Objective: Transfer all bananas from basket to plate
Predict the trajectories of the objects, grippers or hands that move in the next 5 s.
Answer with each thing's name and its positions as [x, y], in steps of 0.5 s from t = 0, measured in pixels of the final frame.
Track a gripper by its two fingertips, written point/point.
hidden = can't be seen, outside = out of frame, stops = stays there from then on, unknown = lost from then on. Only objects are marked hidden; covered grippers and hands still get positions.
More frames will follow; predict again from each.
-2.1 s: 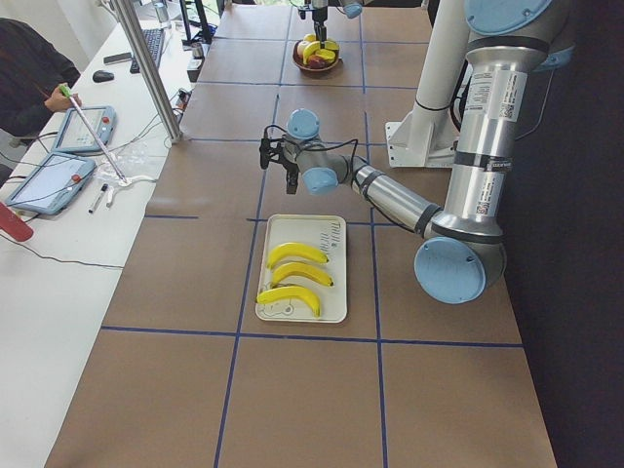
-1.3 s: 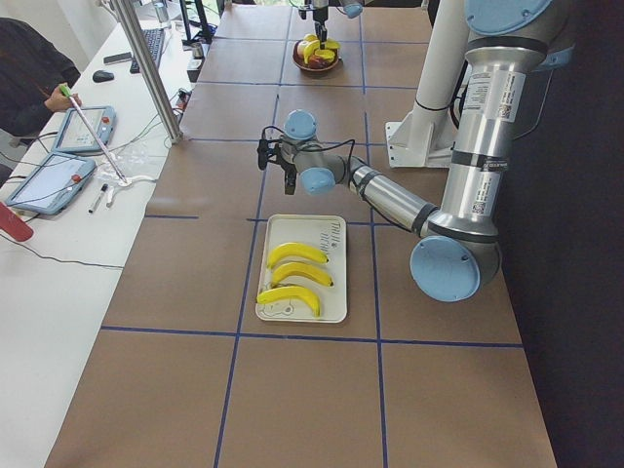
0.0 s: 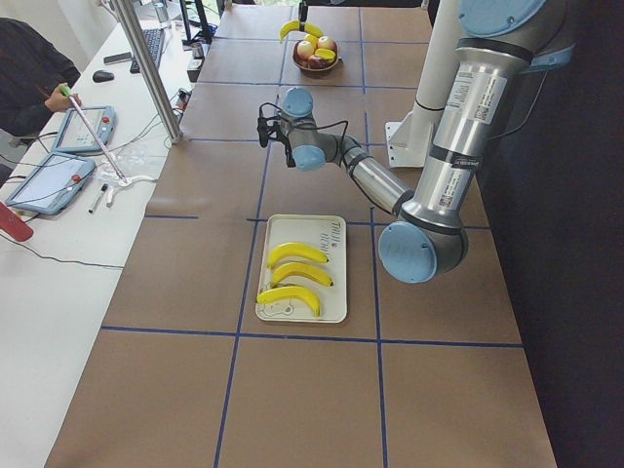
yellow banana: [300, 30] [305, 48] [310, 65] [314, 82] [316, 85] [318, 87] [318, 87] [318, 87] [318, 87] [316, 88] [311, 102]
robot's left gripper: [290, 156]/[286, 132] [293, 125]/[287, 100] [301, 107]/[293, 82] [303, 98]/[295, 73] [300, 99]/[292, 74] [306, 97]/[298, 73] [307, 95]/[299, 71] [306, 92]/[299, 73] [303, 89]/[300, 79] [302, 89]/[299, 80] [297, 99]/[294, 90]
robot's right gripper: [300, 34]/[299, 34] [298, 58]/[299, 58] [307, 78]/[306, 77] [313, 88]/[313, 86] [318, 88]/[317, 87] [319, 88]/[318, 87] [320, 89]/[319, 87] [321, 88]/[320, 87] [322, 86]/[321, 85] [324, 82]/[321, 80] [332, 68]/[328, 67]

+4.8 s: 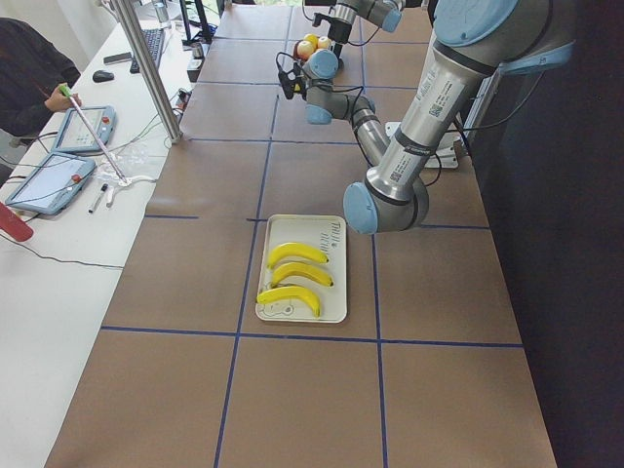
yellow banana: [315, 89] [307, 121] [301, 159] [297, 203] [296, 221] [296, 230] [295, 236] [295, 236] [295, 236] hidden hidden
robot's left gripper: [300, 92]/[296, 82] [294, 117]/[291, 108] [280, 163]/[277, 154] [280, 206]/[277, 197] [280, 222]/[277, 213] [282, 233]/[276, 212] [275, 227]/[272, 204] [252, 248]/[258, 226] [248, 297]/[257, 268] [267, 319]/[274, 287] [274, 327]/[280, 293]
robot's right gripper: [327, 75]/[324, 74] [337, 58]/[333, 58] [339, 50]/[336, 50] [337, 51]/[334, 50] [337, 52]/[334, 50] [335, 51]/[333, 49] [327, 45]/[325, 40] [313, 34]/[310, 24] [302, 9]/[298, 2] outside [314, 1]/outside

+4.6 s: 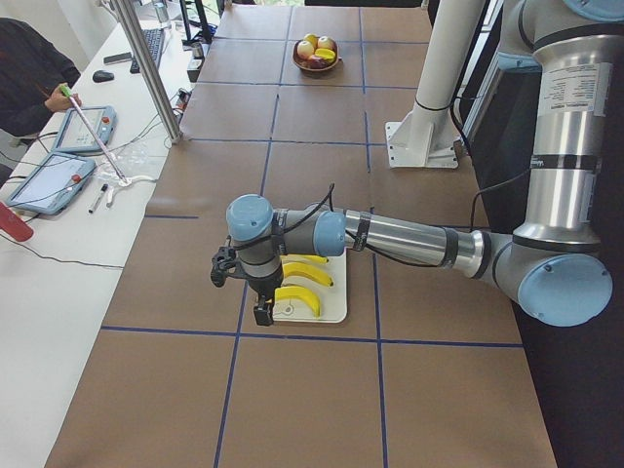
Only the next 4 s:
robot's left gripper: [271, 323]/[278, 290] [275, 328]/[281, 295] [276, 332]/[282, 298] [276, 341]/[282, 305] [274, 338]/[280, 303] stops

